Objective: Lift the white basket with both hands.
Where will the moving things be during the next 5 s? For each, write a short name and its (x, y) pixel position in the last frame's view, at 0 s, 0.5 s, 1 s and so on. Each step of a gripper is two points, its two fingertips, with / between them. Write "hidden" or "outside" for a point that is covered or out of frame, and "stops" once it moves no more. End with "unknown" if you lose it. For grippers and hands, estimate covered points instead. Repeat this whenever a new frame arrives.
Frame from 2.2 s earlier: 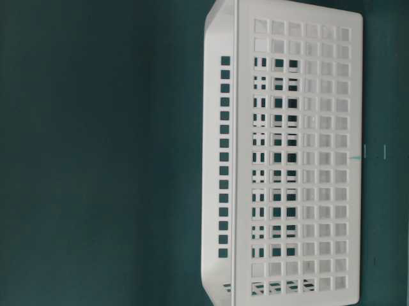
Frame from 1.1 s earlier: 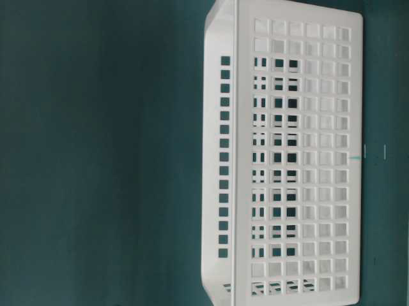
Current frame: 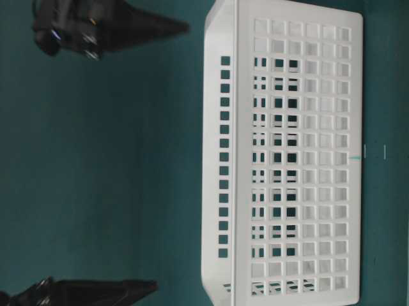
white plastic basket: (281, 153) (281, 153) (281, 153) (281, 152) (266, 152) (283, 152) (300, 153) (318, 155) (338, 157) (341, 156) (343, 155)
left gripper: (156, 283)/(157, 288) (261, 265)/(263, 270) (270, 257)/(272, 266) (280, 281)/(274, 302) (260, 290)/(255, 305) (273, 300)/(268, 305) (288, 305)/(283, 305) (302, 305)/(297, 305) (328, 305)/(322, 305) (330, 300)/(327, 305) (328, 295)/(325, 305)
right gripper: (189, 30)/(189, 25) (251, 61)/(251, 55) (277, 48)/(276, 39) (282, 29)/(278, 10) (268, 22)/(264, 3) (282, 6)/(278, 1) (298, 0)/(293, 0) (315, 0)/(310, 0) (335, 0)/(330, 0) (342, 4)/(336, 0) (349, 10)/(341, 0)

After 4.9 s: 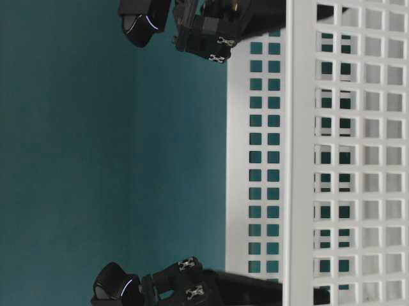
left gripper: (330, 295)/(329, 305) (323, 296)/(316, 305) outside outside outside outside outside outside outside outside outside
right gripper: (348, 8)/(340, 0) (277, 14)/(271, 1) (104, 12)/(102, 3) outside outside outside outside outside outside outside outside

